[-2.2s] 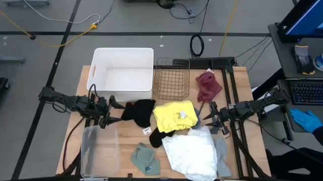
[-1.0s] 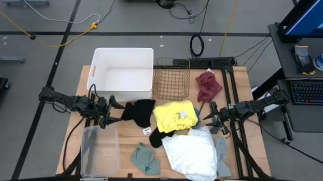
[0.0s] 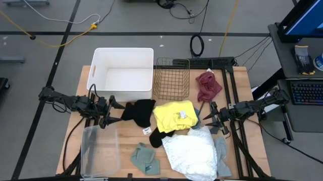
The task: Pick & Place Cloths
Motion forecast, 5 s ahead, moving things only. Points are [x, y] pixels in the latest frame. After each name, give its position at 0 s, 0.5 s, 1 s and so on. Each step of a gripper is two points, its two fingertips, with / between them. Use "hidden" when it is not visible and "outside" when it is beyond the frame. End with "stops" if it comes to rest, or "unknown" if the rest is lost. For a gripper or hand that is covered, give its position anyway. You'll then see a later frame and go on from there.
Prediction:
robot's left gripper: [126, 109]/[122, 120] [126, 109]/[122, 120] [126, 109]/[122, 120] [125, 101]/[122, 111] [117, 88]/[113, 94] [127, 93]/[126, 99] [136, 108]/[140, 115] [136, 116]/[142, 123] [138, 116]/[145, 124] stops
robot's right gripper: [205, 125]/[203, 120] [206, 123]/[204, 119] [212, 110]/[209, 107] [217, 100]/[214, 97] stops

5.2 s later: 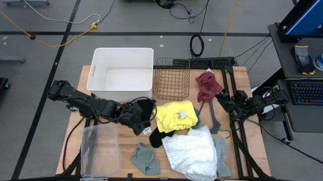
black cloth with tag: [140, 112] [140, 112] [140, 112] [140, 112] [141, 112] [142, 114] [145, 113] [153, 104] [162, 101] [169, 101] [172, 100]
robot's left gripper: [137, 115]/[144, 124] [132, 113]/[140, 121] [128, 110]/[138, 115] [127, 109]/[137, 113] [126, 113]/[136, 116] [135, 118]/[138, 119] [144, 118]/[144, 118] [150, 105]/[150, 105] [158, 97]/[158, 97] [168, 100]/[168, 100] [169, 100]/[169, 100]
robot's right gripper: [215, 101]/[213, 97] [215, 101]/[213, 97] [214, 100]/[213, 96] [215, 100]/[213, 96] [215, 100]/[213, 96] [215, 99]/[213, 96] [215, 99]/[213, 96] [216, 101]/[214, 97] [208, 102]/[208, 96] [190, 108]/[191, 97] [174, 109]/[178, 94]

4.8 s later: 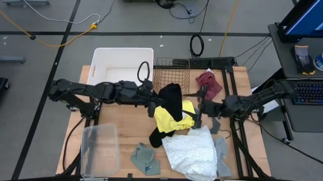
black cloth with tag: [172, 101] [172, 100] [172, 99] [172, 98] [172, 89] [173, 79] [172, 77] [169, 84] [168, 87] stops
robot's left gripper: [169, 100]/[169, 100] [171, 102]/[171, 102] [170, 101]/[170, 101] [168, 100]/[168, 101] [156, 102]/[157, 103] [153, 104]/[154, 104] [152, 106]/[152, 106] stops
robot's right gripper: [179, 109]/[182, 95] [168, 105]/[172, 91] [169, 102]/[172, 93] [172, 97]/[172, 96] [183, 78]/[183, 78] [179, 68]/[179, 67] [172, 77]/[172, 76] [170, 82]/[170, 82] [170, 84]/[170, 84] [171, 86]/[172, 83] [174, 79]/[177, 72]

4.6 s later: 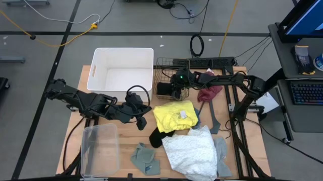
robot's right gripper: [170, 87]/[172, 83] [178, 77]/[181, 70] [200, 83]/[206, 76] [205, 88]/[211, 81] [206, 90]/[213, 84] [207, 88]/[214, 84] [206, 89]/[214, 86] [205, 88]/[213, 85] [205, 91]/[212, 88] [206, 90]/[210, 88] [210, 84]/[210, 84]

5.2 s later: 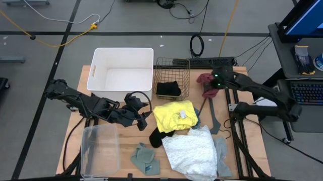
maroon cloth: [209, 84] [202, 83] [204, 88] [213, 102] [225, 109] [212, 99] [186, 85] [178, 80] [175, 78] [172, 80] [171, 78]
robot's right gripper: [210, 82]/[211, 82] [208, 78]/[208, 78] [214, 85]/[214, 85] [226, 98]/[226, 98] [233, 103]/[233, 103] [218, 86]/[218, 86] [194, 76]/[194, 76] [183, 72]/[183, 72] [177, 72]/[177, 72] [175, 75]/[175, 75] [173, 73]/[173, 73]

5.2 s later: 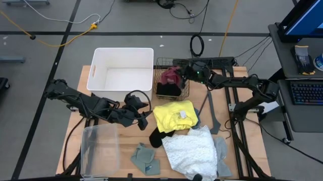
robot's left gripper: [149, 104]/[153, 111] [150, 105]/[154, 112] [150, 107]/[154, 114] [150, 110]/[153, 117] [149, 112]/[152, 119] [149, 111]/[152, 119] [149, 112]/[152, 119] [149, 112]/[152, 120] [148, 117]/[150, 125] [145, 126]/[146, 135] [145, 127]/[145, 136]
robot's right gripper: [175, 70]/[175, 69] [175, 73]/[175, 73] [175, 76]/[175, 75] [174, 77]/[176, 73] [178, 87]/[180, 80] [197, 122]/[195, 115] [216, 138]/[212, 132] [226, 145]/[221, 140] [223, 147]/[219, 142] [220, 145]/[219, 141] [226, 149]/[226, 148]

